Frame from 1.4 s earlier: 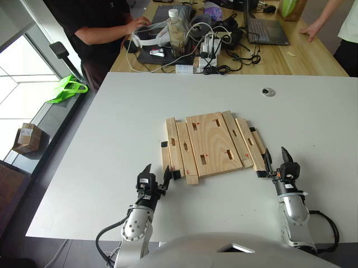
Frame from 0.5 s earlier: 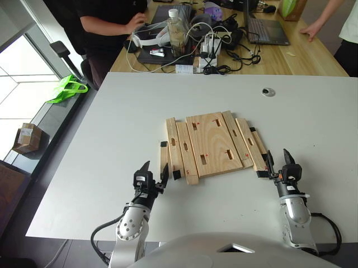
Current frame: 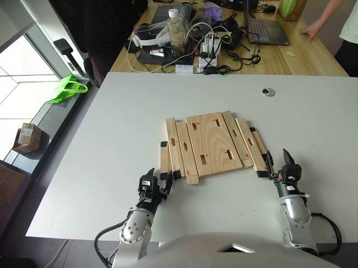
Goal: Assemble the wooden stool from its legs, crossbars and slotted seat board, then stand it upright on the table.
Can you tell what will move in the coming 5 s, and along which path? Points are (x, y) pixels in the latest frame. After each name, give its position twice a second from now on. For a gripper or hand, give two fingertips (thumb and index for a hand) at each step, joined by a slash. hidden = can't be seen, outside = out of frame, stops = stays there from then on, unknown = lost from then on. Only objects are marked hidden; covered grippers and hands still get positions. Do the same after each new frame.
left gripper: (154, 168)/(171, 170) (155, 167)/(171, 169) (156, 167)/(171, 168) (152, 155)/(169, 155) (148, 144)/(167, 145) (147, 144)/(167, 144) (148, 142)/(167, 143) (148, 141)/(168, 142) (149, 143)/(168, 144) (154, 151)/(170, 152) (158, 161)/(170, 162)
hand of person in black on the left: outside outside outside (102, 57)/(105, 65) (105, 61)/(108, 69) (112, 61)/(112, 68) (118, 57)/(117, 64) (123, 51)/(122, 57) (120, 45)/(122, 52) (102, 26)/(108, 34) (100, 18)/(108, 26)
hand of person in black on the right: outside outside outside (114, 53)/(115, 59) (116, 52)/(117, 58) (117, 52)/(118, 58) (119, 50)/(120, 56) outside outside outside (123, 15)/(126, 21)

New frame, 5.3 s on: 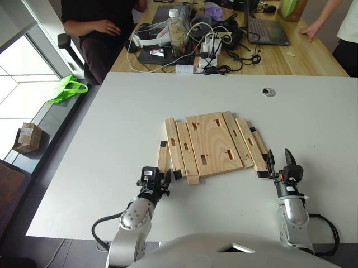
short wooden crossbar with black ends: (162, 160) (179, 133) (196, 105) (205, 110) (215, 115) (226, 125) (268, 117) (265, 119) (252, 118) (249, 119) (249, 119)
left gripper: (158, 169)/(169, 169) (173, 142)/(183, 143) (188, 114)/(196, 117) (198, 115)/(207, 119) (207, 116)/(217, 121) (191, 90)/(206, 95) (125, 77)/(143, 76) (130, 123)/(146, 121) (137, 121)/(152, 120) (138, 120)/(154, 119) (139, 118)/(155, 118)
right gripper: (270, 149)/(286, 148) (249, 134)/(260, 127) (228, 120)/(235, 107) (226, 116)/(229, 106) (225, 113)/(224, 106) (229, 125)/(226, 119) (259, 125)/(257, 121) (257, 127)/(255, 122) (246, 126)/(244, 122) (243, 127)/(244, 124) (242, 128)/(248, 125)
hand of person in black on the left: (112, 23)/(120, 31) outside outside outside (117, 29)/(112, 37) (119, 33)/(115, 41) (121, 35)/(118, 43) (123, 37)/(121, 46) stops
hand of person in white: (310, 41)/(298, 31) (313, 40)/(301, 31) (315, 39)/(304, 31) (317, 38)/(304, 30) (319, 38)/(305, 29) (320, 37)/(305, 29) (320, 38)/(305, 29) (318, 40)/(304, 31) stops

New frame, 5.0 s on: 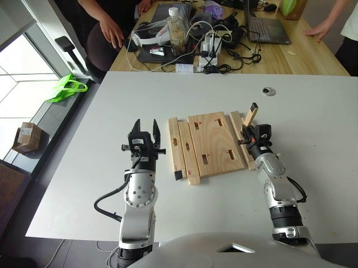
short wooden crossbar with black ends: (249, 119) (250, 122) (250, 123) (252, 123) (252, 124) (257, 126) (262, 129) (259, 112) (256, 64) (235, 53) (226, 65)
wooden leg marked 4: (244, 140) (246, 142) (248, 143) (249, 143) (249, 143) (249, 142) (246, 139) (239, 124) (233, 92) (213, 86) (209, 93)
wooden leg with black tape: (258, 147) (259, 147) (261, 147) (262, 147) (262, 147) (262, 147) (263, 147) stops
left gripper: (139, 118)/(155, 118) (139, 118)/(154, 118) (139, 118)/(154, 119) (141, 122)/(156, 123) (141, 123)/(156, 123) (140, 122)/(155, 122) (139, 122)/(154, 122) (149, 109)/(162, 109) (175, 78)/(181, 77) (191, 72)/(197, 71) (190, 80)/(196, 78)
right gripper: (242, 128)/(248, 125) (264, 95)/(275, 93) (278, 55)/(293, 54) (261, 19)/(272, 16) (234, 92)/(243, 89) (226, 122)/(236, 117) (249, 136)/(260, 132) (243, 143)/(251, 137) (247, 112)/(254, 102) (234, 109)/(239, 95) (230, 114)/(236, 97)
hand of person in black on the left: (123, 37)/(121, 47) (122, 39)/(120, 48) (122, 39)/(120, 49) (122, 37)/(120, 47) (123, 38)/(122, 48) (123, 38)/(122, 48) (123, 38)/(121, 48) (123, 38)/(121, 48) (122, 37)/(119, 47) (113, 28)/(112, 37) (116, 31)/(115, 41)

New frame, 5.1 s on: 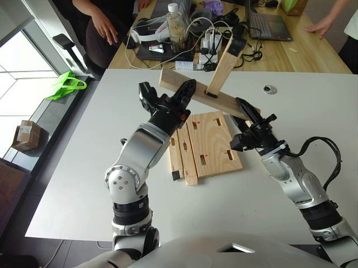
short wooden crossbar with black ends: (225, 68) (209, 77) (194, 85) (184, 91) (197, 90) (206, 91) (209, 89) (213, 92) (216, 93) (213, 93) (209, 92)
wooden leg with black tape: (174, 148) (174, 148) (174, 148) (174, 148) (173, 148) (173, 148) (170, 149) (168, 148) (166, 147) stops
wooden leg marked 4: (209, 94) (192, 98) (175, 102) (164, 103) (174, 97) (181, 93) (185, 91) (188, 90) (191, 89) (188, 89) (183, 90)
left gripper: (189, 82)/(195, 80) (175, 88)/(181, 85) (161, 94)/(167, 90) (152, 96)/(158, 92) (162, 88)/(171, 85) (172, 83)/(181, 81) (176, 78)/(185, 77) (181, 80)/(190, 80) (176, 49)/(191, 50) (159, 0)/(183, 1) outside
right gripper: (230, 114)/(237, 98) (229, 127)/(236, 112) (227, 140)/(235, 126) (225, 150)/(234, 137) (224, 151)/(232, 138) (223, 152)/(231, 139) (221, 153)/(228, 140) (218, 154)/(226, 140) (216, 152)/(224, 139) (220, 152)/(228, 139) (242, 149)/(250, 142)
hand of person in black on the left: (117, 33)/(116, 42) (120, 35)/(117, 44) (122, 37)/(117, 45) (124, 38)/(117, 46) (123, 39)/(117, 47) (123, 39)/(117, 48) (124, 40)/(117, 48) (123, 39)/(117, 47) (120, 37)/(114, 45) stops

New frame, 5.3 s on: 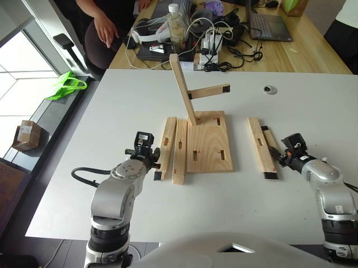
wooden leg with black tape: (165, 147) (164, 148) (164, 148) (161, 147) (158, 147) (156, 147) (153, 146) stops
wooden leg marked 3: (180, 151) (179, 150) (179, 149) (177, 147) (175, 145) (174, 146) (175, 149) (194, 76) (238, 70) (249, 83) (259, 96)
left gripper: (150, 147)/(159, 148) (160, 158)/(169, 159) (169, 168)/(179, 170) (168, 167)/(178, 169) (165, 162)/(176, 164) (168, 149)/(178, 152) (168, 149)/(179, 152) (175, 90)/(193, 99) (201, 95)/(218, 108) (194, 121)/(207, 133) (187, 147)/(196, 158)
right gripper: (268, 146)/(273, 147) (259, 150)/(263, 151) (250, 154)/(253, 155) (249, 145)/(253, 145) (249, 135)/(253, 135) (244, 135)/(247, 136) (239, 127)/(242, 128) (238, 93)/(243, 91) (246, 83)/(247, 79) (261, 86)/(262, 81) (276, 88)/(276, 82)
hand of person in black on the left: (118, 37)/(112, 44) (120, 39)/(114, 46) (122, 40)/(116, 48) (122, 40)/(116, 47) (121, 39)/(115, 47) (122, 39)/(116, 48) (121, 39)/(115, 46) (120, 37)/(114, 45) (120, 37)/(115, 45) (121, 36)/(117, 46) (122, 36)/(119, 46)
hand of person in white: outside outside outside outside outside (317, 26)/(313, 23) (324, 35)/(318, 33) (326, 37)/(320, 36) (327, 32)/(322, 31) (331, 24)/(327, 22) (335, 15)/(332, 12)

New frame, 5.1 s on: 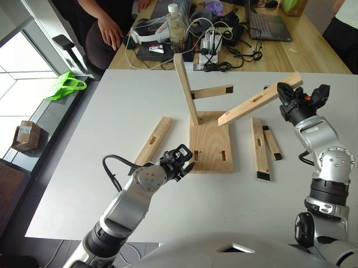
slotted wooden seat board: (210, 141) (206, 142) (204, 142) (205, 143) (207, 143) (209, 142) (210, 141) (210, 140) (211, 139) (212, 141) (215, 148)
short wooden crossbar with black ends: (212, 92) (199, 93) (195, 93) (198, 94) (201, 93) (202, 92) (202, 92) (203, 92) (205, 91) (205, 93) (204, 102)
wooden leg marked 3: (261, 99) (254, 84) (245, 88) (235, 91) (230, 87) (225, 85) (224, 84) (227, 83) (229, 82) (228, 83) (227, 89)
wooden leg marked 4: (186, 89) (174, 93) (170, 94) (173, 94) (176, 94) (177, 94) (177, 93) (178, 92) (180, 90) (179, 92) (178, 103)
left gripper: (186, 152)/(194, 163) (187, 153)/(195, 166) (185, 154)/(193, 167) (184, 154)/(192, 167) (185, 153)/(194, 166) (187, 151)/(195, 163) (185, 149)/(194, 161) (163, 120)/(176, 127) (131, 81)/(151, 83) (117, 77)/(136, 78) (117, 75)/(135, 76)
right gripper: (279, 88)/(279, 83) (270, 73)/(271, 67) (258, 77)/(259, 71) (243, 77)/(244, 72) (231, 74)/(233, 68) (224, 74)/(226, 68) (218, 83)/(220, 76) (222, 96)/(223, 90) (224, 93)/(225, 89) (193, 49)/(204, 47) (189, 92)/(196, 88)
hand of person in black on the left: (123, 36)/(119, 46) (116, 35)/(115, 45) (114, 36)/(113, 45) (113, 41)/(110, 49) (112, 45)/(108, 53) (108, 44)/(104, 54) (109, 43)/(105, 52) (108, 44)/(104, 51) (103, 44)/(101, 52) outside outside
hand of person in white: (336, 13)/(333, 11) (326, 15)/(323, 13) (324, 16)/(322, 14) (327, 17)/(325, 15) (330, 21)/(327, 18) (332, 21)/(329, 19) (325, 27)/(320, 24) (320, 31)/(315, 29) stops

